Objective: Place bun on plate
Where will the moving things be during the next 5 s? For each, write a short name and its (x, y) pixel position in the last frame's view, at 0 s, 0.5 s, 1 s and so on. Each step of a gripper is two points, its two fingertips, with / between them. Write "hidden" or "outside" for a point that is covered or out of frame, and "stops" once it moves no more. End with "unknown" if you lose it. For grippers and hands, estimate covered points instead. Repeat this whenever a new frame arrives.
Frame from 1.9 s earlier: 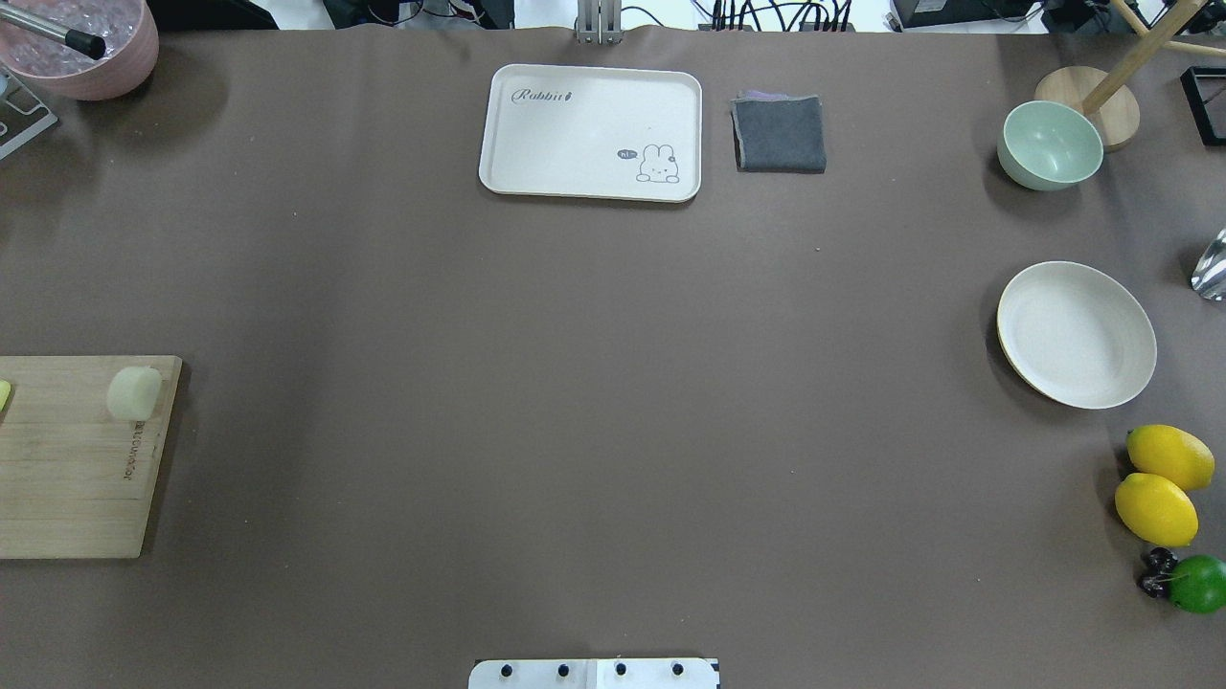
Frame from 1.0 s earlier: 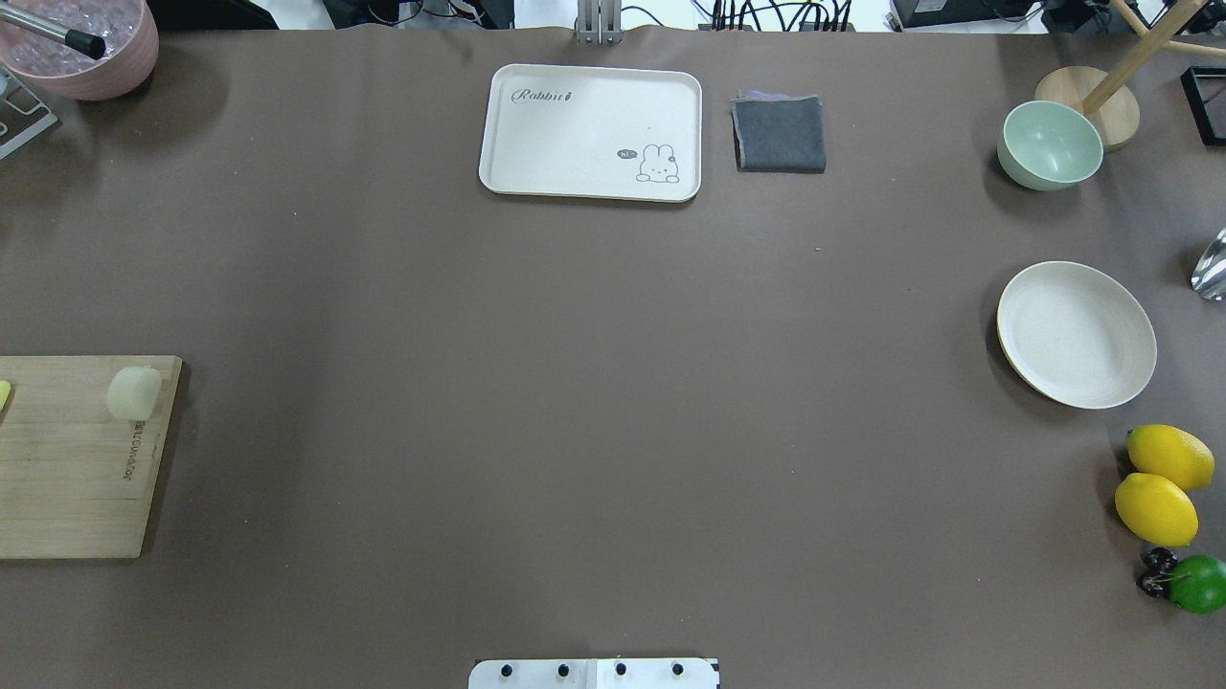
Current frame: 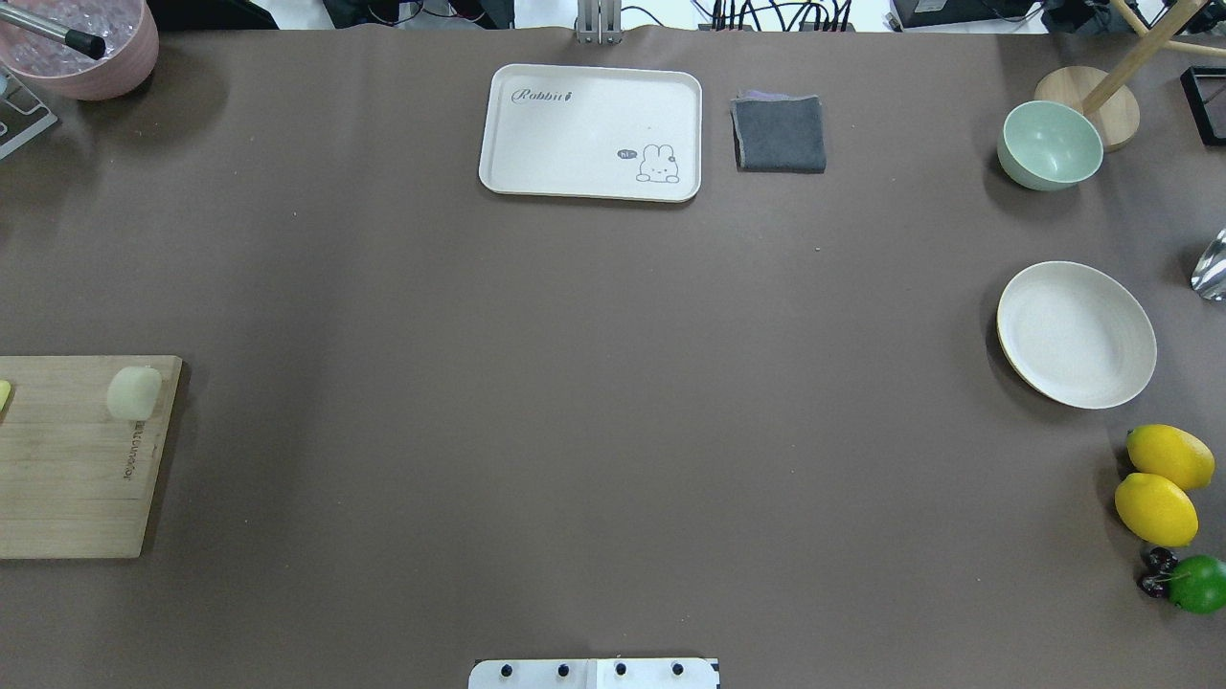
robot's right gripper: outside outside outside outside outside outside outside outside outside (1204, 265)/outside (1135, 297)/(1192, 302)

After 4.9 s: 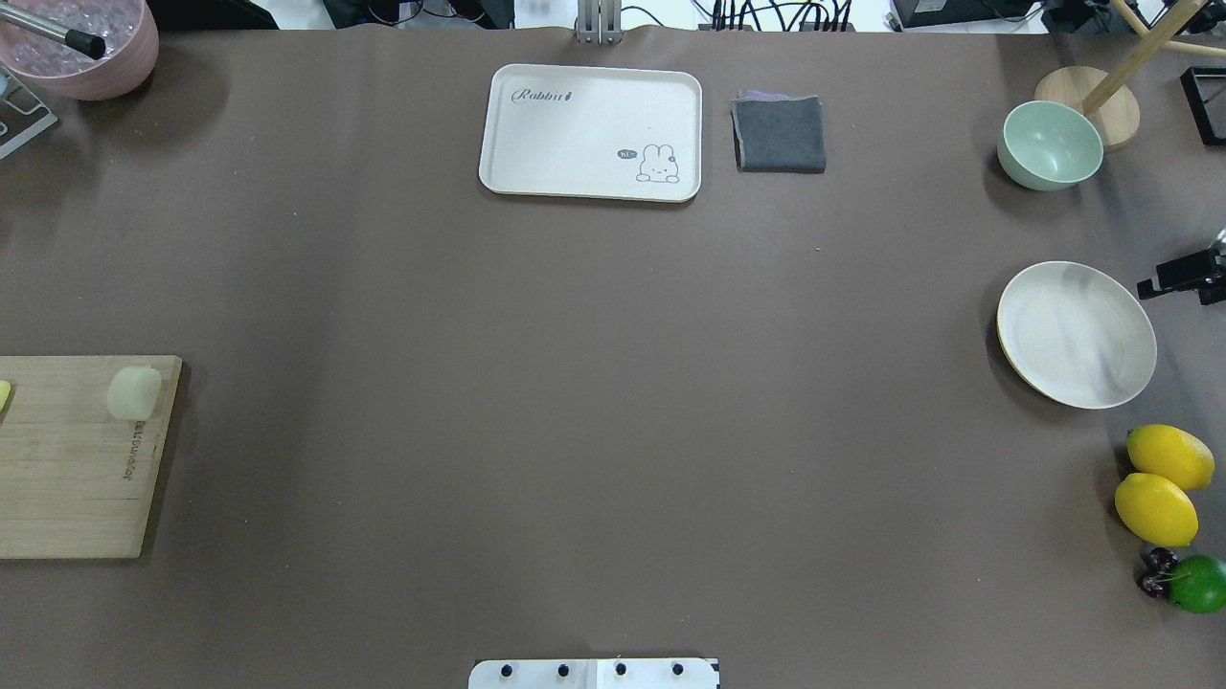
round white plate: (1077, 335) (1077, 335) (1078, 335) (1068, 322) (1026, 272) (978, 226) (824, 267) (670, 308) (593, 336) (570, 355) (569, 361)
robot's left gripper: outside outside outside outside outside outside outside/(18, 183) (12, 227)/(81, 231) (20, 247)/(89, 252) (33, 260)/(100, 267) (50, 289)/(115, 299)
robot's right gripper: (1140, 293)/(1197, 298) (1113, 325)/(1170, 326) (1115, 335)/(1160, 335) (1135, 340)/(1140, 340) (1128, 292)/(1131, 292) (1044, 228)/(1046, 229) (868, 253)/(871, 254) (718, 313)/(722, 313) (650, 335)/(654, 336) (644, 356)/(648, 357) (634, 343)/(681, 353)

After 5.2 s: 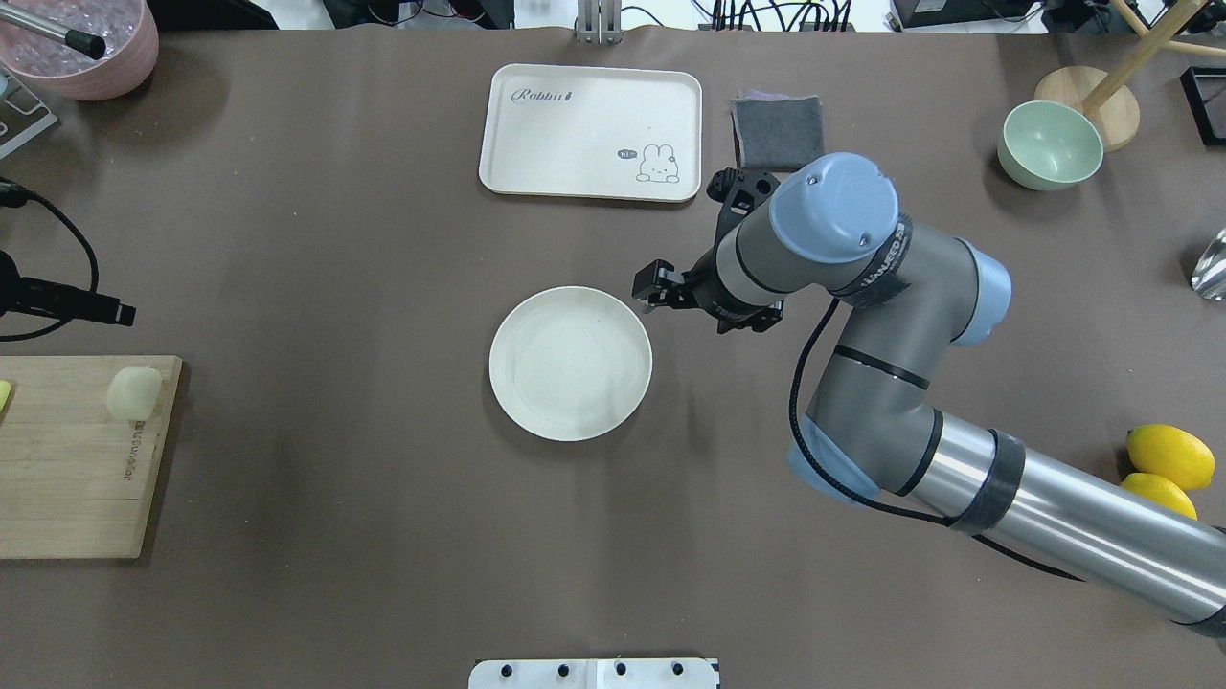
pale steamed bun: (134, 392) (134, 392) (134, 392) (135, 392) (137, 387) (145, 378) (232, 322) (345, 292) (459, 330) (517, 360) hidden
robot's left gripper: (63, 304)/(129, 316) (93, 346)/(162, 363) (87, 369)/(154, 387) (115, 385)/(164, 399) (131, 387)/(160, 396) (143, 378)/(163, 384) (224, 320)/(245, 326) (338, 273)/(361, 277) (453, 324)/(475, 327) (539, 368)/(562, 371) (554, 370)/(575, 373)
robot's right gripper: (649, 309)/(712, 325) (701, 256)/(770, 276) (731, 236)/(800, 257) (735, 230)/(803, 252) (735, 228)/(804, 250) (742, 219)/(811, 241) (751, 210)/(821, 230) (817, 193)/(887, 200) (964, 168)/(1034, 168) (1173, 158)/outside outside

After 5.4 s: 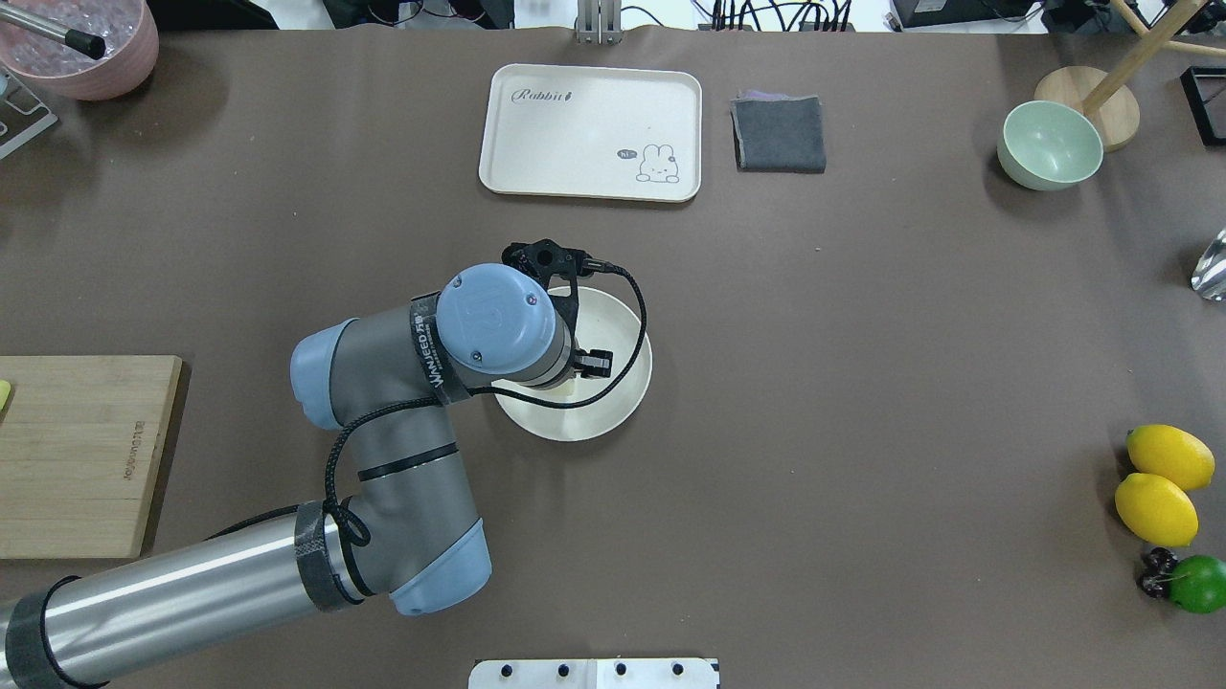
robot's left gripper: (550, 363)/(572, 366) (547, 355)/(569, 358) (547, 353)/(573, 356) (524, 325)/(595, 334) (423, 238)/(496, 248) (249, 149)/(326, 169) (88, 139)/(172, 152) outside outside outside outside

